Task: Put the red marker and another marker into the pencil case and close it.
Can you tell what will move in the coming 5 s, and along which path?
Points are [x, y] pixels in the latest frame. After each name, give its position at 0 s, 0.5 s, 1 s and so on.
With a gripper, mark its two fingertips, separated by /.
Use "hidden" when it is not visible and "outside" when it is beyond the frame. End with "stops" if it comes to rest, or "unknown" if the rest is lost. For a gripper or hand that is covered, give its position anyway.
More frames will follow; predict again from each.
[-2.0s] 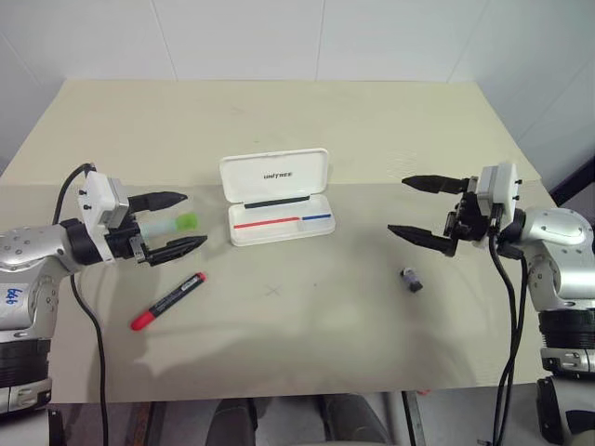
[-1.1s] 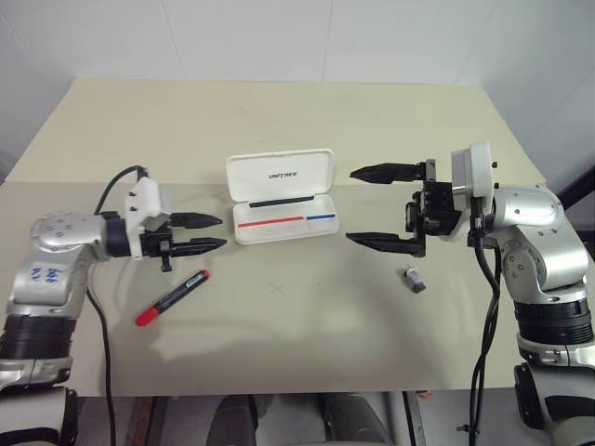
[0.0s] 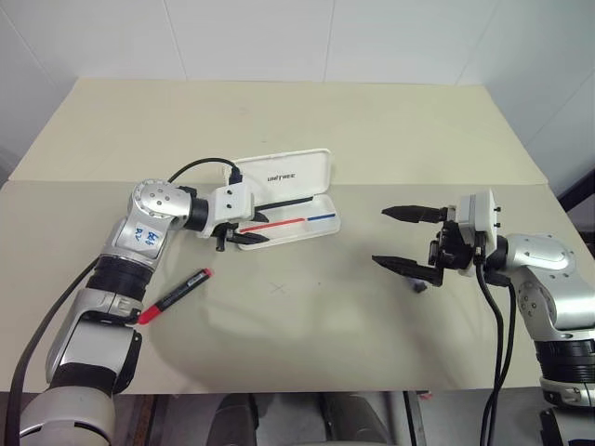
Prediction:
white pencil case: [282, 198] [283, 197] [285, 196] [284, 196] [283, 197] [287, 204] [299, 224] [310, 245] [315, 254] stops
left gripper: [270, 221]/[270, 240] [270, 228]/[270, 247] [271, 239]/[271, 256] [267, 236]/[269, 250] [262, 237]/[264, 246] [261, 242]/[262, 249] [267, 264]/[269, 271] [274, 287]/[275, 293] [278, 296]/[279, 304] [285, 289]/[282, 315] [273, 257]/[272, 308]
right gripper: [381, 212]/[372, 257] [382, 210]/[371, 255] [382, 208]/[371, 254] [381, 207]/[370, 253] [380, 206]/[369, 252] [381, 206]/[372, 253] [390, 214]/[382, 263] [399, 222]/[392, 273] [401, 228]/[395, 280] [391, 227]/[387, 279] [378, 224]/[377, 277]

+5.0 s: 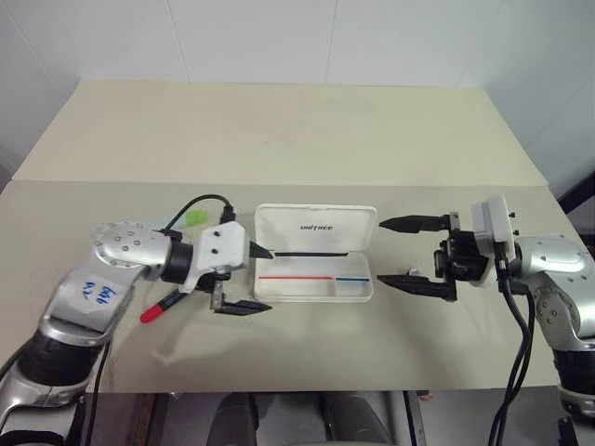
red and black marker: [177, 295] [174, 297] [179, 304] [182, 306] [194, 303] [226, 270] [282, 262] [310, 259] stops
left gripper: [273, 257]/[272, 308] [202, 257]/[204, 301] [191, 274]/[192, 317] [194, 288]/[194, 323] [199, 297]/[200, 310] [228, 264]/[231, 278] [283, 256]/[285, 271] [308, 256]/[310, 268] [315, 258]/[317, 270] [338, 251]/[338, 280] [284, 237]/[286, 270]
right gripper: [378, 224]/[377, 277] [368, 214]/[366, 268] [358, 212]/[359, 272] [352, 213]/[357, 276] [354, 208]/[357, 269] [370, 207]/[368, 262] [388, 211]/[381, 263] [396, 215]/[383, 267] [392, 221]/[381, 277] [390, 216]/[378, 270] [374, 208]/[367, 267]

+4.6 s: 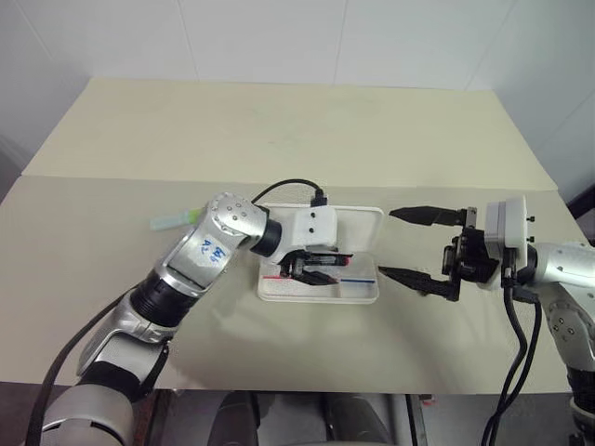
green-capped highlighter: [183, 219] [178, 220] [174, 221] [172, 222] [177, 221] [185, 224] [183, 231] [198, 241] [262, 266] [293, 275] [300, 285]
left gripper: [338, 250]/[338, 282] [271, 234]/[273, 267] [203, 218]/[207, 252] [165, 206]/[170, 240] [174, 210]/[179, 237] [182, 218]/[185, 234] [180, 224]/[181, 241] [195, 233]/[195, 252] [257, 257]/[255, 277] [287, 266]/[285, 286] [292, 263]/[289, 287]
right gripper: [389, 213]/[377, 268] [370, 207]/[364, 267] [352, 202]/[350, 265] [341, 199]/[342, 265] [346, 196]/[345, 263] [353, 191]/[350, 257] [358, 189]/[352, 251] [373, 198]/[364, 254] [393, 215]/[381, 269] [398, 224]/[385, 278] [406, 230]/[388, 279]

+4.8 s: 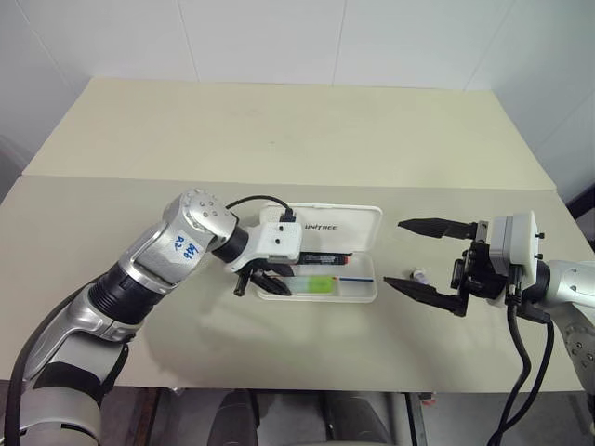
small purple and black eraser: [421, 283] [422, 284] [423, 285] [421, 283] [418, 278] [414, 273] [412, 273] [410, 273] [393, 276] [367, 280] [355, 280]
left gripper: [294, 275]/[291, 295] [289, 245]/[285, 276] [284, 214]/[280, 257] [268, 190]/[264, 241] [255, 195]/[253, 245] [242, 200]/[243, 250] [247, 200]/[247, 251] [250, 201]/[251, 253] [249, 205]/[249, 257] [247, 210]/[246, 262] [248, 212]/[247, 265]
right gripper: [398, 224]/[383, 278] [418, 238]/[396, 280] [437, 252]/[410, 281] [458, 269]/[425, 288] [450, 269]/[418, 287] [441, 269]/[411, 286] [425, 269]/[405, 281] [407, 267]/[401, 272] [392, 271]/[388, 278] [366, 275]/[365, 286] [355, 274]/[355, 287]

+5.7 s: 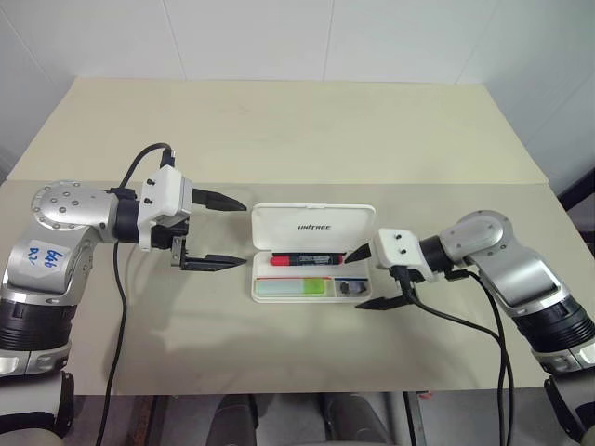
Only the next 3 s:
white pencil case: [313, 254] [313, 254] [313, 256] [313, 262] [313, 267] [314, 274] [313, 276]
left gripper: [247, 208]/[247, 261] [235, 211]/[236, 246] [234, 215]/[235, 234] [254, 220]/[254, 232] [274, 225]/[274, 230] [282, 242]/[282, 245] [277, 235]/[277, 239]
right gripper: [344, 262]/[354, 307] [375, 219]/[374, 268] [395, 196]/[386, 247] [393, 192]/[383, 242] [391, 188]/[379, 238] [390, 190]/[376, 239] [391, 194]/[376, 240]

